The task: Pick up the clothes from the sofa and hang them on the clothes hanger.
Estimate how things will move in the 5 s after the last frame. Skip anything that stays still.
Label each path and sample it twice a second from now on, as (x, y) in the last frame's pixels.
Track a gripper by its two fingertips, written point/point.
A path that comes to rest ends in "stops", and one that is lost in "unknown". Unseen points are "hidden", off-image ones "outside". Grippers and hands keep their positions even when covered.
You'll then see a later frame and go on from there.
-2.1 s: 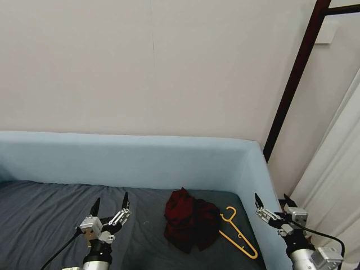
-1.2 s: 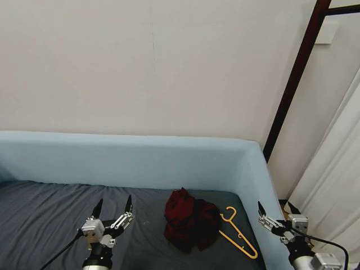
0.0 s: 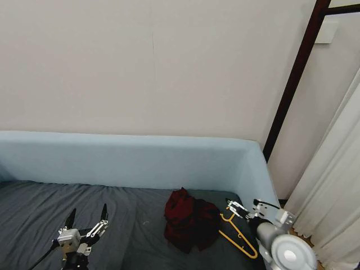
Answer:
dark red shirt: (191, 221) (191, 221) (191, 221) (191, 221) (192, 221) (191, 219) (190, 213) (204, 208) (217, 174) (217, 167) (216, 159)
robot's left gripper: (76, 211)/(103, 205) (67, 212)/(97, 205) (56, 214)/(88, 205) (51, 217)/(83, 207) (53, 217)/(84, 207) (56, 217)/(86, 207) (56, 216)/(87, 206) (58, 215)/(89, 205) (55, 215)/(86, 204) (55, 213)/(86, 202) (53, 212)/(84, 201)
robot's right gripper: (243, 211)/(227, 200) (224, 223)/(208, 213) (218, 222)/(204, 211) (213, 222)/(203, 214) (209, 221)/(206, 219) (214, 217)/(214, 217) (208, 180)/(208, 180) (223, 133)/(223, 133) (240, 85)/(240, 85) (254, 34)/(253, 34) (249, 36)/(249, 36)

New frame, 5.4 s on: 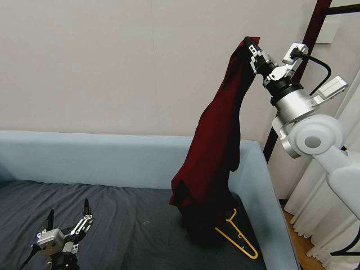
dark red shirt: (215, 153) (222, 156) (214, 200) (206, 213) (199, 224) (196, 228) (195, 228) (195, 228) (195, 228) (195, 228) (197, 219)
robot's left gripper: (53, 212)/(85, 201) (52, 210)/(84, 200) (54, 211)/(85, 201) (52, 213)/(83, 203) (47, 216)/(79, 204) (52, 217)/(83, 204) (42, 218)/(75, 205) (37, 218)/(71, 205) (42, 218)/(75, 206) (44, 218)/(77, 206) (46, 216)/(78, 204)
robot's right gripper: (247, 40)/(247, 40) (240, 58)/(240, 58) (214, 129)/(214, 129) (184, 204)/(183, 204) (181, 242)/(177, 244) (193, 209)/(179, 212) (221, 202)/(205, 201) (224, 209)/(209, 210) (221, 213)/(214, 214) (216, 208)/(216, 208) (211, 160)/(211, 160)

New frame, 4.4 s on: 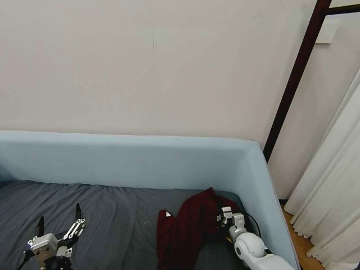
dark red shirt: (195, 228) (195, 226) (204, 192) (214, 154) (217, 129) (207, 167) (192, 228) (189, 234) stops
robot's left gripper: (44, 219)/(76, 206) (45, 217)/(78, 205) (45, 214)/(77, 202) (36, 212)/(70, 199) (37, 211)/(70, 198) (39, 213)/(72, 200) (43, 213)/(75, 201) (46, 214)/(77, 202) (47, 209)/(78, 201) (37, 212)/(70, 206) (32, 211)/(67, 204)
robot's right gripper: (217, 212)/(217, 212) (211, 173)/(211, 173) (223, 114)/(223, 114) (245, 40)/(245, 40) outside (210, 54)/(210, 54) (199, 230)/(199, 230) (210, 254)/(204, 256) (194, 207)/(179, 206) (191, 206)/(175, 198) (193, 212)/(178, 206)

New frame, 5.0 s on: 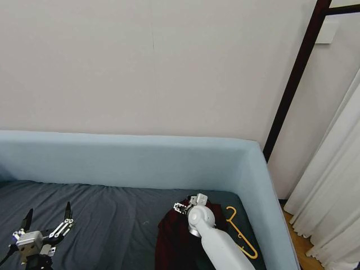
dark red shirt: (189, 235) (189, 235) (189, 235) (189, 235) (189, 235) (189, 235) (189, 235) (188, 234) (187, 233) (194, 202) (206, 161)
robot's right gripper: (193, 212)/(178, 206) (193, 213)/(185, 210) (191, 211)/(191, 211) (192, 212)/(191, 212) (199, 216)/(189, 212) (212, 221)/(196, 212) (202, 219)/(190, 212) (200, 213)/(196, 212) (198, 198)/(198, 198) (205, 143)/(205, 143) (225, 71)/(225, 71)

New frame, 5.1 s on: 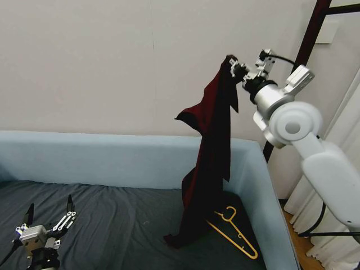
dark red shirt: (208, 152) (224, 135) (212, 132) (180, 138) (167, 202) (177, 238) (184, 246) (186, 245) stops
robot's left gripper: (34, 206)/(68, 197) (37, 204)/(70, 195) (38, 203)/(71, 194) (37, 203)/(70, 194) (37, 204)/(70, 195) (40, 203)/(72, 194) (41, 202)/(72, 194) (38, 201)/(70, 193) (33, 208)/(66, 199) (25, 211)/(60, 201) (24, 210)/(59, 200)
robot's right gripper: (228, 59)/(228, 59) (254, 14)/(254, 14) (235, 36)/(235, 36) outside (203, 108)/(203, 108) (218, 206)/(218, 206) (233, 250)/(233, 250) (228, 228)/(219, 229) (225, 206)/(208, 201) (234, 210)/(218, 204) (231, 212)/(220, 208)

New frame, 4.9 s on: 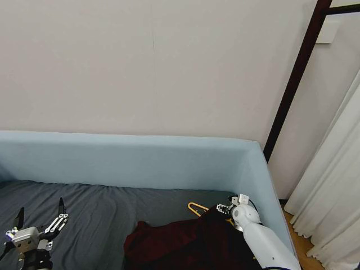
dark red shirt: (187, 245) (187, 245) (188, 243) (187, 227) (177, 189) (172, 175) (162, 174) (159, 173) (156, 175) stops
robot's left gripper: (24, 210)/(59, 200) (22, 210)/(58, 200) (26, 209)/(61, 199) (38, 204)/(70, 194) (45, 196)/(74, 186) (78, 191)/(104, 189) (117, 194)/(139, 203) (130, 194)/(149, 200) (120, 182)/(138, 186) (130, 183)/(148, 187) (142, 193)/(160, 199)
robot's right gripper: (233, 212)/(219, 207) (227, 213)/(221, 211) (223, 207)/(223, 207) (209, 157)/(209, 157) (190, 87)/(190, 87) (171, 77)/(171, 77) (166, 78)/(166, 78) (150, 76)/(150, 76) (151, 81)/(151, 81) (148, 81)/(148, 81) (152, 83)/(152, 83)

